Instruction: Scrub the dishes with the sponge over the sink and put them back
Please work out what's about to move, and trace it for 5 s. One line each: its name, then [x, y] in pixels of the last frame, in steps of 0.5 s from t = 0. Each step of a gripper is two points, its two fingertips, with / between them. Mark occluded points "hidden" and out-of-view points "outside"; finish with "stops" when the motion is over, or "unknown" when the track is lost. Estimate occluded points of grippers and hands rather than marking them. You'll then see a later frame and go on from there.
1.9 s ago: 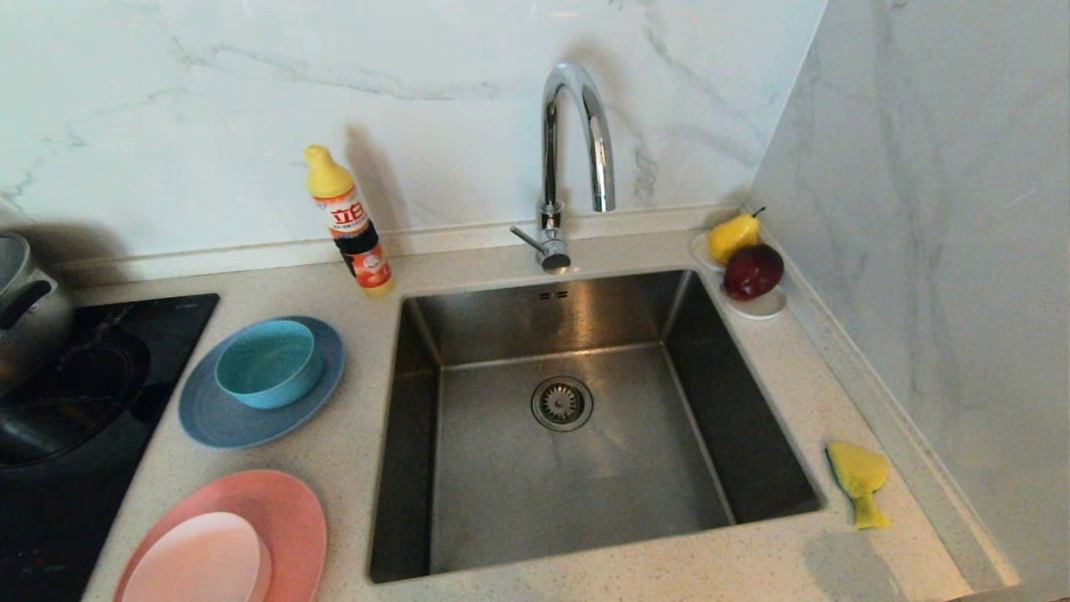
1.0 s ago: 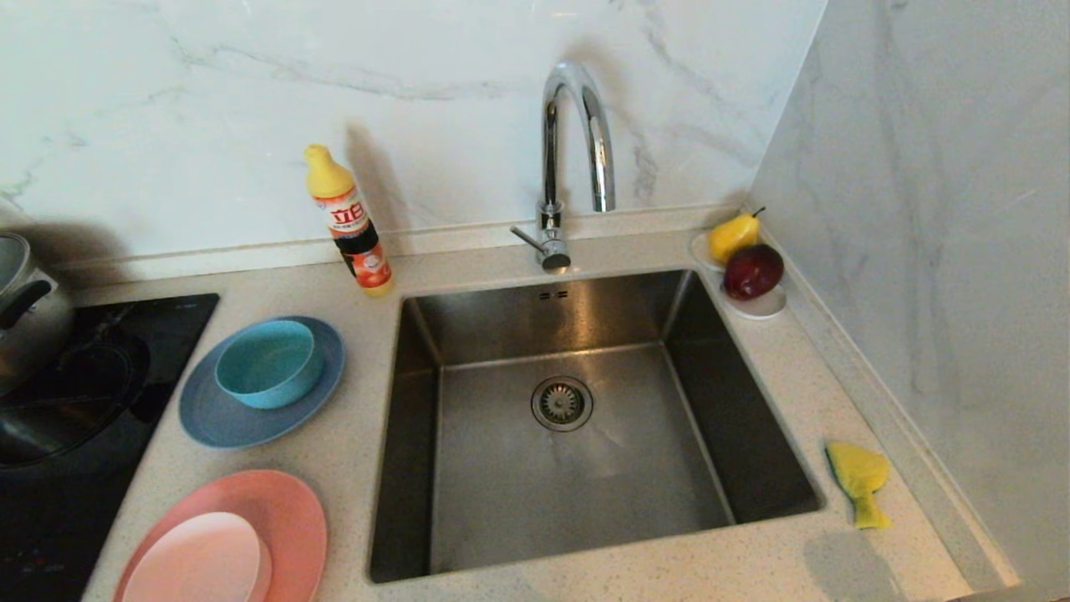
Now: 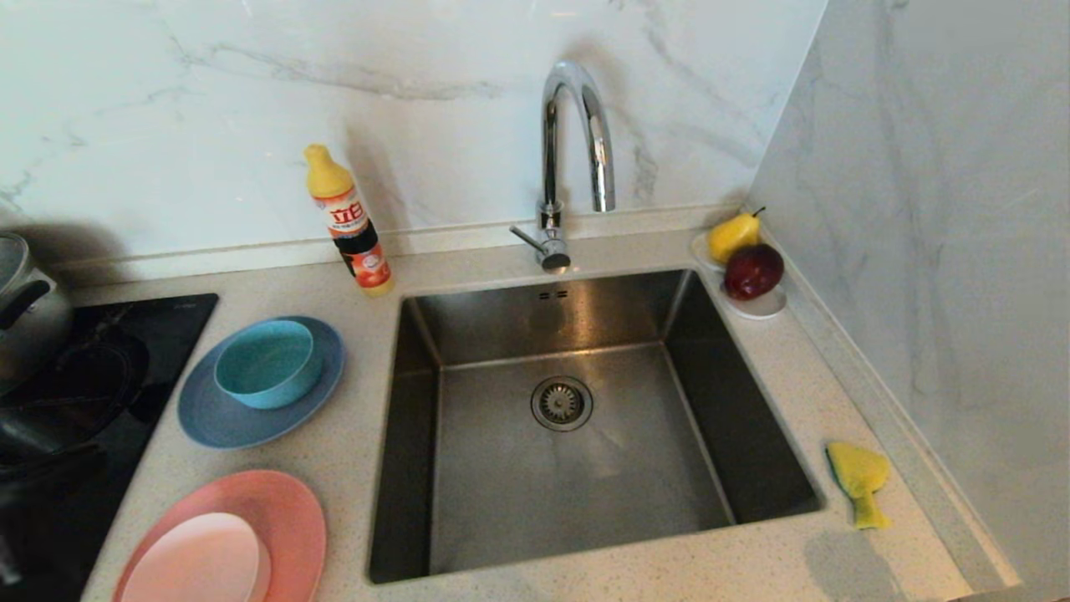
robot's left gripper: [96, 453]/[98, 453] [208, 371]/[209, 371] [220, 373]/[256, 372] [224, 356]/[295, 354] [257, 333]/[336, 331] [271, 310]/[351, 305] [283, 292]/[360, 285] [299, 282]/[373, 275] [302, 273]/[375, 265] [313, 269]/[385, 261] [319, 264]/[390, 255]

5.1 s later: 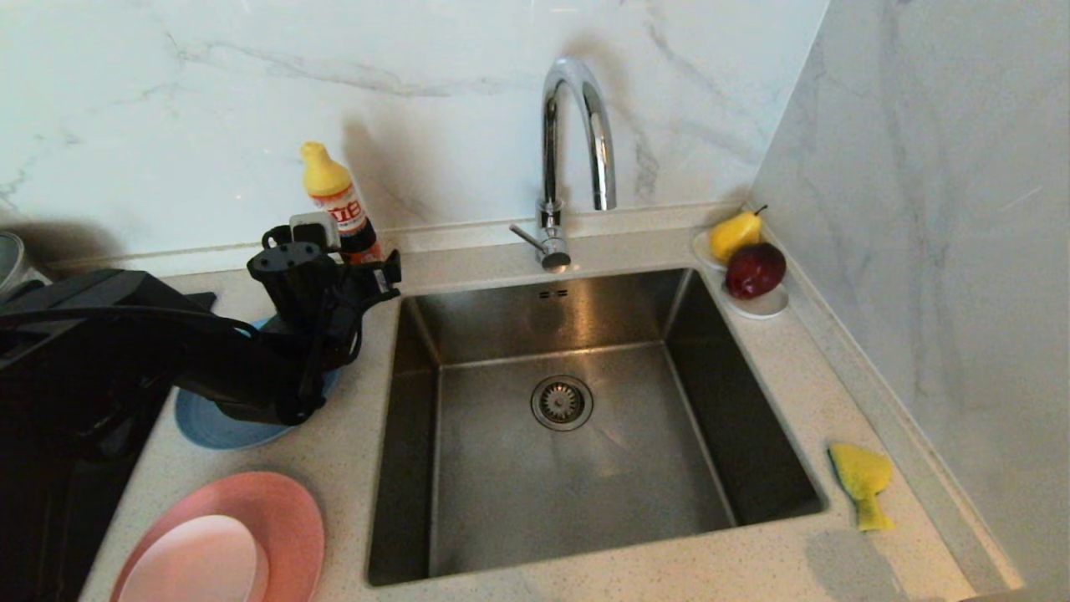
yellow and orange dish soap bottle: [349, 222] [351, 221] [336, 208] [332, 207] [330, 208] [327, 210] [325, 212] stops
robot's left gripper: [321, 261]/[391, 253] [338, 256]/[379, 251] [361, 252]/[362, 252] [358, 253]/[358, 253] [352, 256]/[353, 256] [334, 275]/[377, 269] [299, 274]/[366, 263] [282, 257]/[356, 244] [297, 247]/[368, 232] [300, 239]/[369, 224] [307, 237]/[373, 223]

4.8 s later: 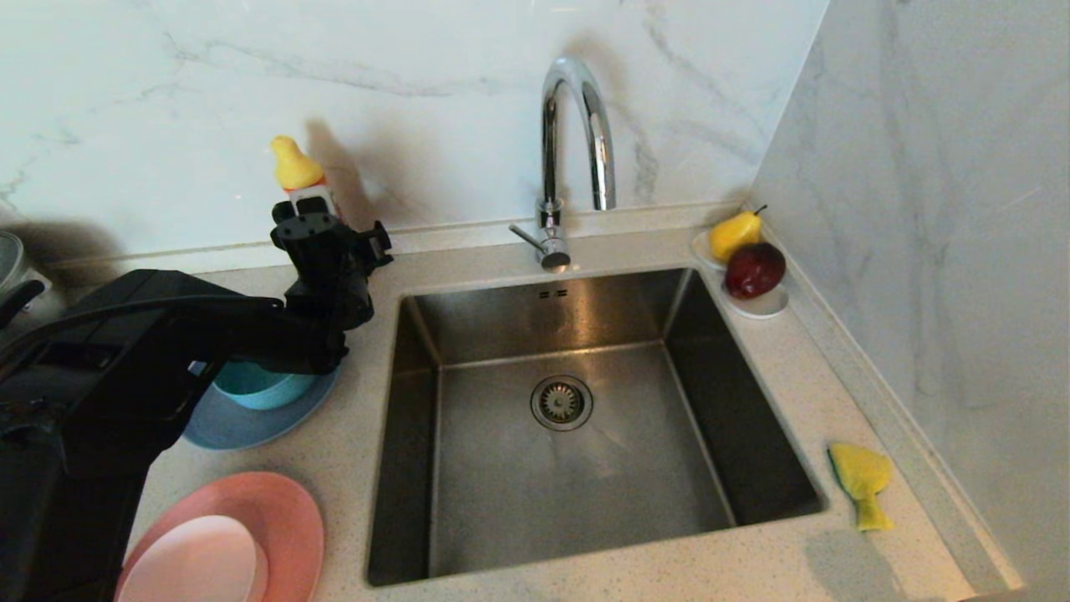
yellow and orange dish soap bottle: [321, 216] [321, 216] [324, 214] [326, 211] [329, 209] [340, 204] [339, 197] [301, 168] [251, 129] [189, 95] [100, 37]
teal bowl: [264, 365] [285, 354] stops
robot's left gripper: [304, 238]/[371, 224] [311, 234]/[376, 220] [313, 231]/[377, 217] [312, 226]/[377, 212] [313, 224]/[378, 211] [329, 222]/[364, 215] [329, 221]/[361, 214] [304, 184]/[339, 176] [274, 168]/[316, 160] [193, 129]/[256, 125] [135, 90]/[218, 119]

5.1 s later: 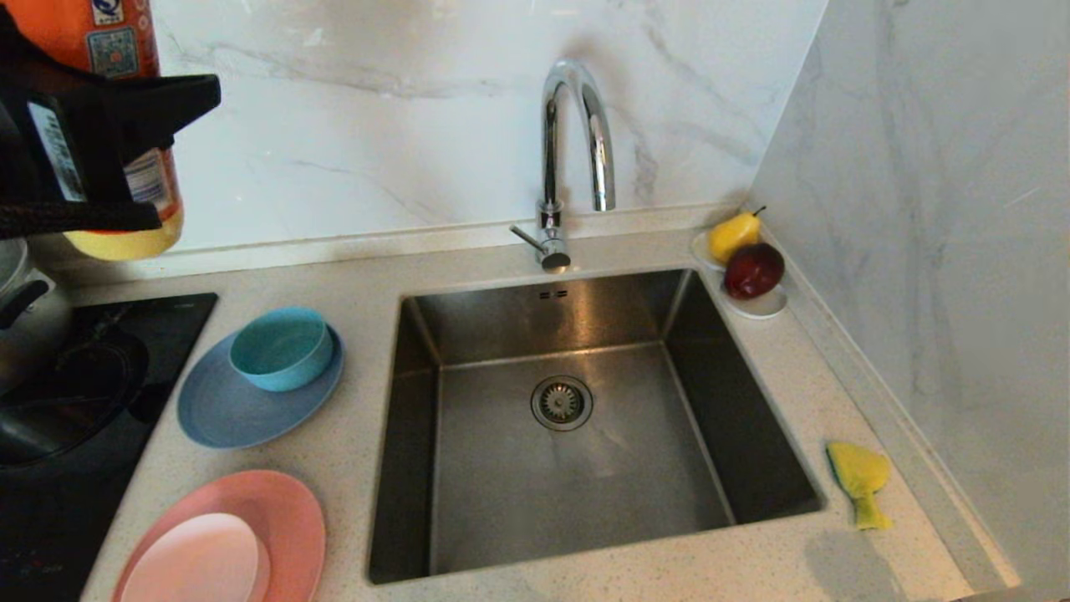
yellow and orange dish soap bottle: [75, 8] [219, 2] [372, 0] hidden hidden hidden [869, 192] [834, 280] [823, 350] [813, 395] [810, 411]
robot's left gripper: [123, 51]/[210, 88] outside outside outside outside [770, 37]/[826, 100] [789, 140]/[832, 199] [775, 243]/[802, 298] [744, 306]/[761, 356] [739, 347]/[751, 394] [734, 356]/[742, 399]

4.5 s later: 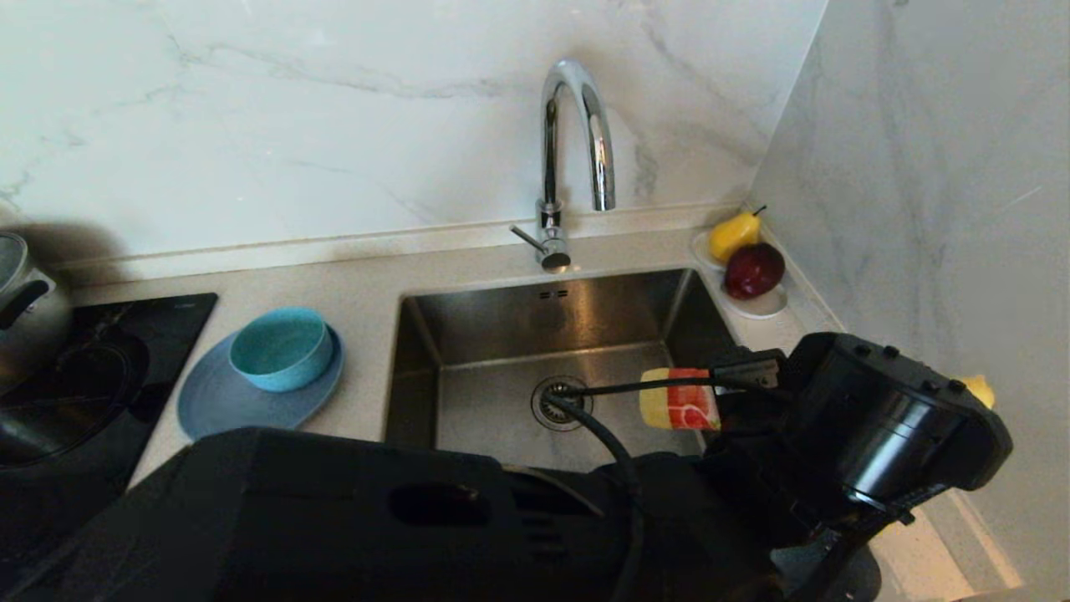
yellow and orange dish soap bottle: [813, 398] [809, 412] [806, 426] [803, 442] [801, 458] [797, 473] [793, 486] [791, 495] [792, 495] [785, 478] [783, 472]
robot's left gripper: [738, 349]/[749, 395] [734, 358]/[743, 401] [737, 378]/[740, 421] [740, 390]/[737, 431] [741, 413]/[737, 453] [740, 424]/[735, 464] [732, 437]/[726, 474] [732, 444]/[724, 482] [736, 440]/[729, 477] [724, 424]/[719, 459] [721, 417]/[714, 453]

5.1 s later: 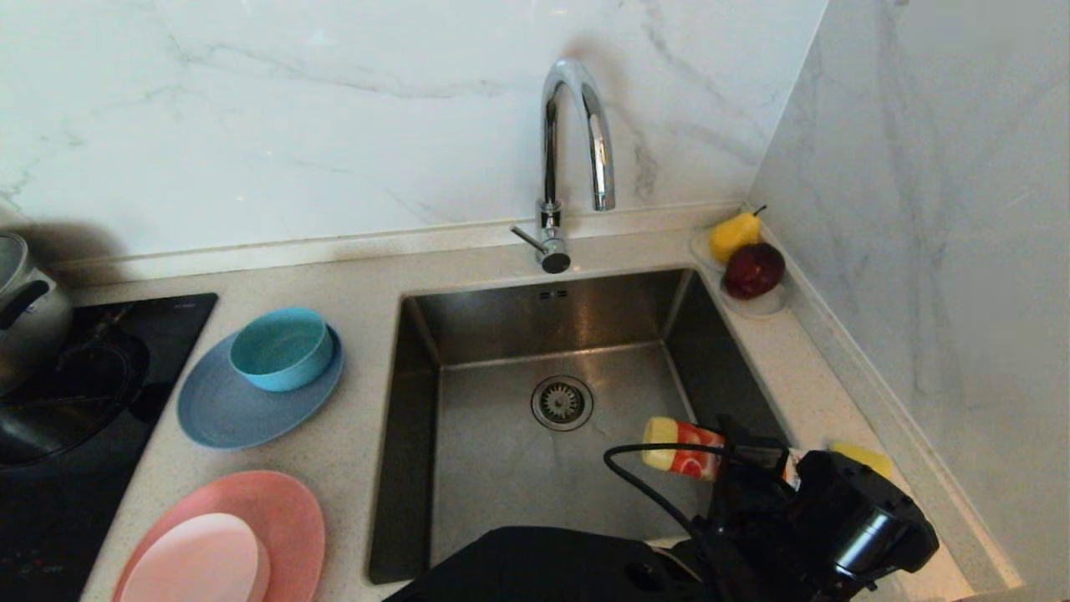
yellow and orange dish soap bottle: [782, 472] [784, 467] [785, 463] [786, 456] [787, 450] [796, 405] [849, 324] [899, 223] hidden hidden hidden
robot's left gripper: [723, 416]/[714, 451] [733, 402]/[721, 436] [736, 401]/[721, 435] [737, 398]/[723, 432] [742, 392]/[728, 426] [739, 354]/[739, 389] [750, 298]/[774, 331] [795, 227]/[840, 263] [792, 86]/[864, 118] outside outside

